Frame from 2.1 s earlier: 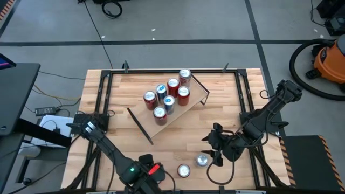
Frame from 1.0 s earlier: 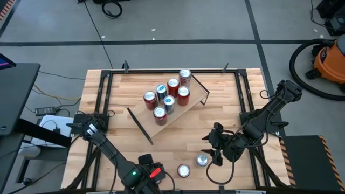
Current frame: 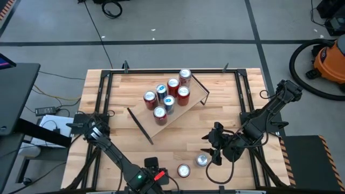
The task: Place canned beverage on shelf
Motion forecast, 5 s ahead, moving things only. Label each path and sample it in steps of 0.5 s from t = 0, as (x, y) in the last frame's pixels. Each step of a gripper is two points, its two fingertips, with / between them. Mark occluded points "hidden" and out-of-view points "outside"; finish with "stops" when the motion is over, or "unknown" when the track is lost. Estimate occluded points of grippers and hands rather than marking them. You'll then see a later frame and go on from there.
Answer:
red soda can: hidden hidden hidden hidden hidden (152, 119) (145, 120) (133, 115) (135, 108) (138, 108) (139, 110)
robot's left gripper: (158, 171)/(159, 187) (158, 171)/(158, 187) (156, 172)/(155, 185) (154, 162)/(154, 176) (147, 126)/(150, 139) (150, 110)/(151, 123) (140, 111)/(141, 124) (128, 106)/(132, 117) (133, 98)/(135, 110) (138, 99)/(136, 111) (139, 101)/(137, 113)
robot's right gripper: (201, 149)/(202, 139) (201, 149)/(202, 139) (201, 149)/(202, 139) (200, 148)/(202, 138) (198, 146)/(200, 136) (197, 146)/(199, 135) (196, 143)/(199, 133) (196, 142)/(198, 132) (195, 141)/(198, 131) stops

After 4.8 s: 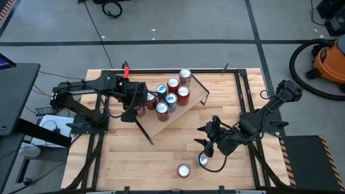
red and silver soda can: (184, 171) (184, 171) (184, 171) (184, 171) (184, 171) (184, 171) hidden hidden hidden hidden (160, 141)
robot's left gripper: (140, 101)/(138, 113) (140, 102)/(138, 114) (139, 99)/(138, 114) (141, 95)/(141, 110) (149, 115)/(149, 132) (169, 153)/(168, 171) (189, 163)/(187, 180) (191, 165)/(188, 182) (188, 165)/(186, 181) (182, 163)/(183, 176) (165, 136)/(170, 150)
robot's right gripper: (194, 139)/(197, 130) (194, 139)/(197, 129) (194, 140)/(197, 130) (194, 140)/(197, 130) (198, 149)/(199, 139) (202, 152)/(202, 141) (212, 146)/(215, 136) (213, 146)/(216, 137) (212, 146)/(216, 137) (212, 145)/(215, 136) (209, 141)/(212, 132)

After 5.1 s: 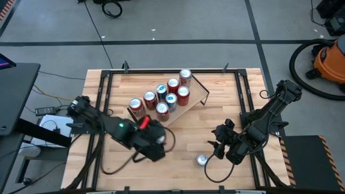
red and silver soda can: (160, 141) (151, 129) (151, 124) stops
robot's left gripper: (161, 130)/(166, 143) (150, 119)/(157, 131) (148, 117)/(155, 128) (147, 114)/(156, 124) (147, 115)/(157, 124) (147, 103)/(157, 113) (159, 104)/(166, 118) (165, 112)/(171, 126) (165, 112)/(171, 126) stops
robot's right gripper: (208, 141)/(212, 132) (207, 140)/(211, 131) (207, 140)/(211, 131) (206, 140)/(210, 131) (206, 140)/(210, 131) (206, 140)/(210, 131) (206, 145)/(209, 136) (206, 161)/(205, 150) (205, 165)/(202, 152) (201, 170)/(197, 155) (199, 168)/(198, 153)

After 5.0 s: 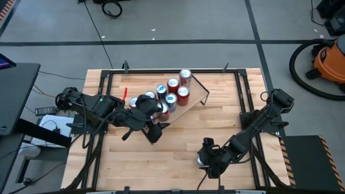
silver soda can: (202, 160) (202, 159) hidden (203, 117) (200, 98) (199, 91) stops
robot's left gripper: (163, 110)/(170, 124) (163, 109)/(169, 123) (161, 109)/(168, 123) (154, 102)/(161, 116) (145, 73)/(152, 88) (142, 68)/(149, 84) (142, 66)/(149, 81) stops
robot's right gripper: (199, 168)/(198, 153) (199, 166)/(199, 152) (201, 160)/(200, 148) (204, 132)/(203, 119) (199, 101)/(201, 89) (196, 95)/(195, 84) (196, 95)/(193, 84) (196, 95)/(193, 84) (195, 95)/(193, 83) (194, 93)/(193, 79) (196, 87)/(197, 72)

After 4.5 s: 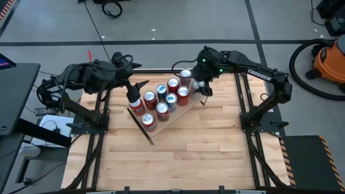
robot's right gripper: (194, 93)/(193, 79) (196, 87)/(197, 72) (205, 90)/(208, 77) (202, 94)/(204, 84) (201, 92)/(200, 83) (204, 88)/(203, 81) (204, 90)/(206, 80) (197, 93)/(200, 81) (194, 92)/(196, 81) (195, 93)/(194, 81) (196, 94)/(195, 82)

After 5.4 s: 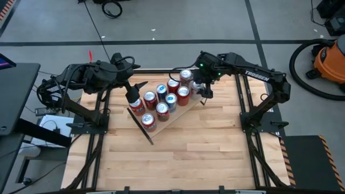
robot's left gripper: (141, 66)/(148, 81) (141, 67)/(148, 82) (136, 77)/(139, 87) (135, 87)/(135, 94) (131, 96)/(130, 99) (130, 101)/(130, 102) (134, 103)/(133, 103) (131, 108)/(131, 109) (131, 124)/(131, 124) (127, 137)/(127, 137) (129, 138)/(128, 139)
robot's right gripper: (197, 95)/(197, 81) (201, 92)/(201, 78) (206, 86)/(210, 74) (211, 88)/(214, 79) (214, 91)/(217, 87) (216, 91)/(216, 89) (217, 98)/(217, 95) (218, 100)/(217, 98) (219, 93)/(218, 94) (218, 95)/(218, 94) (218, 96)/(218, 93)

